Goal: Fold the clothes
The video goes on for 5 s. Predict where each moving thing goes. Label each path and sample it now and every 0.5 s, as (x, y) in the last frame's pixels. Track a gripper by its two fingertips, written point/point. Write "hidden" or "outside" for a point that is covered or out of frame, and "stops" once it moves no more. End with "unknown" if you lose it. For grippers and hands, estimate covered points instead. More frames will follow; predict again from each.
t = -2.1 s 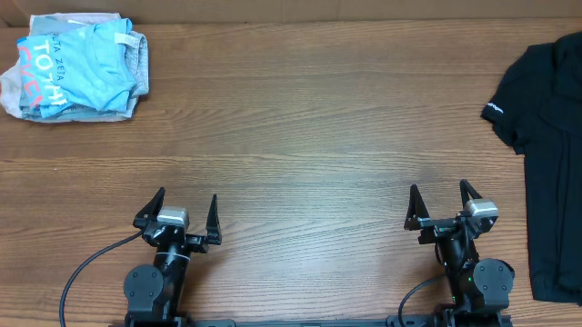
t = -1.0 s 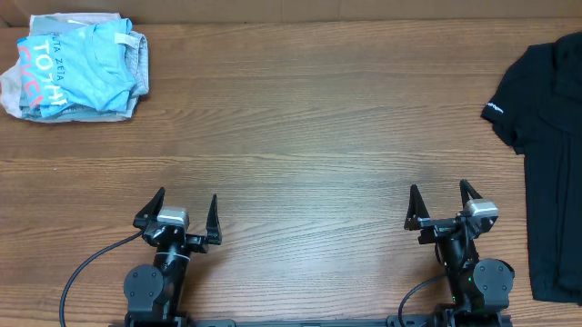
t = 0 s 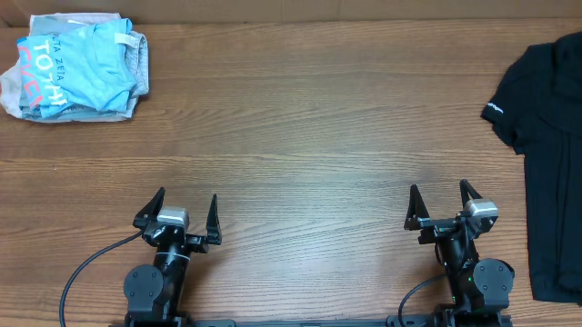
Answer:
robot's right gripper: (414, 187)/(461, 182) (414, 187)/(461, 182) (414, 187)/(461, 182) (393, 201)/(437, 176) (406, 203)/(451, 174) (463, 135)/(518, 132) (513, 29)/(568, 49) (523, 49)/(571, 66) (555, 64)/outside outside outside

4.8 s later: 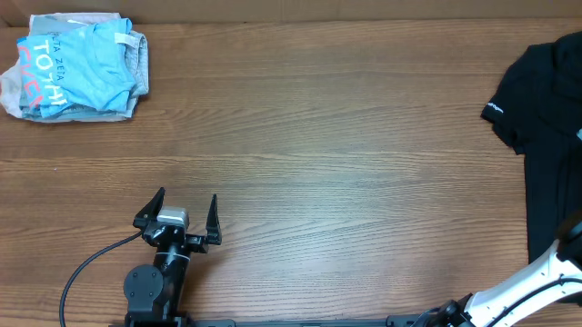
black T-shirt with white logo: (555, 145) (555, 145) (555, 145) (555, 145) (555, 145) (555, 145) (555, 145) (553, 142) (415, 92) (308, 77) (296, 111)
robot's right gripper: outside (580, 110)/outside (580, 116)/outside (580, 123)/outside (575, 127)/outside outside outside outside outside (291, 3)/(292, 3) (296, 23)/(345, 14)

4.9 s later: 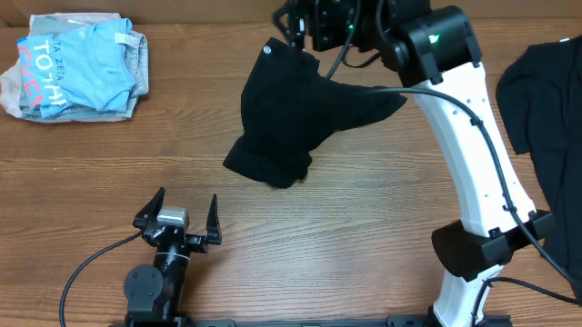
robot's left gripper: (164, 190)/(213, 196) (164, 190)/(213, 196) (160, 190)/(210, 196) (180, 178)/(230, 200) (185, 134)/(235, 160) (240, 101)/(278, 121) (239, 128)/(280, 126) (249, 144)/(279, 143) (258, 142)/(264, 142) (253, 145)/(253, 145) (231, 139)/(231, 139)
robot's right gripper: (273, 20)/(319, 8) (390, 27)/(442, 30) (396, 42)/(442, 48) (382, 42)/(425, 49) (381, 41)/(424, 48) (381, 41)/(424, 48) (381, 41)/(424, 48) (381, 41)/(424, 48) (381, 41)/(424, 48) (381, 41)/(424, 48) (379, 34)/(422, 41)

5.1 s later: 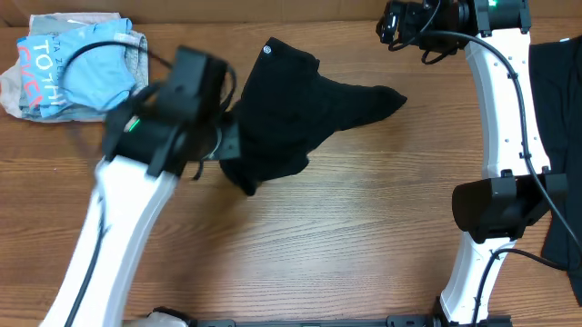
black T-shirt with white logo: (290, 114) (271, 153) (271, 163) (271, 163) (271, 163) (271, 163) (271, 163) (272, 161) (285, 150) (314, 127) (334, 111)
robot's left gripper: (224, 138)/(224, 138) (208, 171)/(209, 171) (217, 199)/(217, 199) (223, 200)/(223, 200) (221, 198)/(221, 198) (224, 194)/(224, 193) (224, 193)/(225, 193) (223, 195)/(223, 195) (213, 174)/(213, 174) (167, 108)/(168, 108) (124, 111)/(124, 111)
robot's right gripper: (378, 30)/(421, 37) (362, 31)/(402, 37) (320, 91)/(350, 91) (281, 138)/(308, 132) (298, 141)/(298, 140) (307, 112)/(327, 110) (273, 152)/(299, 144) (290, 156)/(290, 156) (328, 76)/(328, 76) (481, 5)/(481, 5) (564, 15)/(565, 15)

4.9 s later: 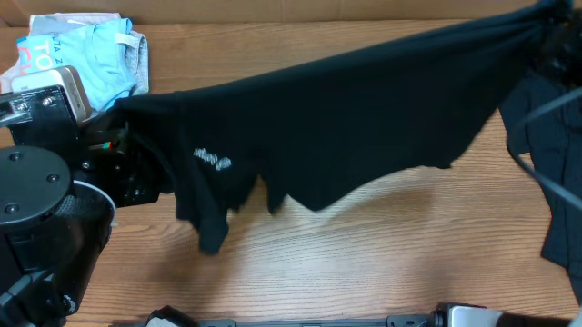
black T-shirt with white logo: (335, 118) (333, 80) (333, 55) (337, 82) (342, 108) (342, 108) (342, 108) (342, 108) (342, 108) (343, 110) (346, 114)
robot's left gripper: (124, 114)/(124, 113) (178, 42)/(179, 42) outside (185, 42)/(186, 42) (241, 105)/(244, 105) (269, 139)/(311, 149) (278, 148)/(314, 161) (285, 160)/(316, 172) (297, 158)/(308, 164) (291, 161)/(291, 161) (246, 152)/(246, 152)
robot's right gripper: (552, 15)/(552, 15) outside outside (509, 27)/(509, 27) (443, 93)/(486, 115) (455, 89)/(498, 113) (454, 92)/(497, 116) (453, 91)/(496, 115) (453, 91)/(495, 114) (452, 95)/(495, 119) (438, 139)/(480, 161)

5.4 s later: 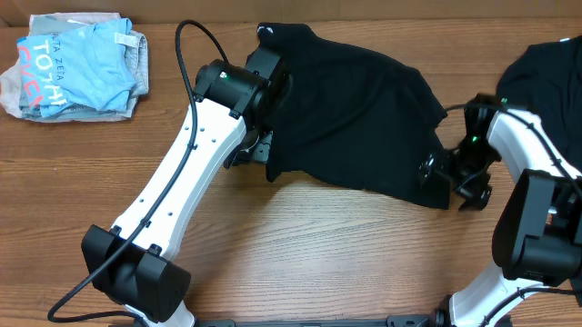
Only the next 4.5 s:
black T-shirt with white logo: (347, 117) (347, 117) (347, 117) (349, 120) (343, 122) (318, 138) (322, 112) (341, 103) (361, 95) (351, 80)
robot's left gripper: (237, 157)/(238, 157) (237, 156)/(237, 156) (237, 156)/(237, 156) (237, 156)/(237, 156) (231, 157)/(231, 157) (203, 141)/(203, 141) (230, 24)/(230, 24) outside (206, 42)/(206, 42) (145, 6)/(145, 6)
robot's right gripper: (423, 184)/(461, 206) (418, 186)/(454, 209) (423, 192)/(452, 212) (434, 202)/(440, 206) (469, 203)/(469, 203) (494, 162)/(494, 162) (470, 43)/(471, 43) outside (488, 43)/(488, 43) (546, 27)/(546, 27)

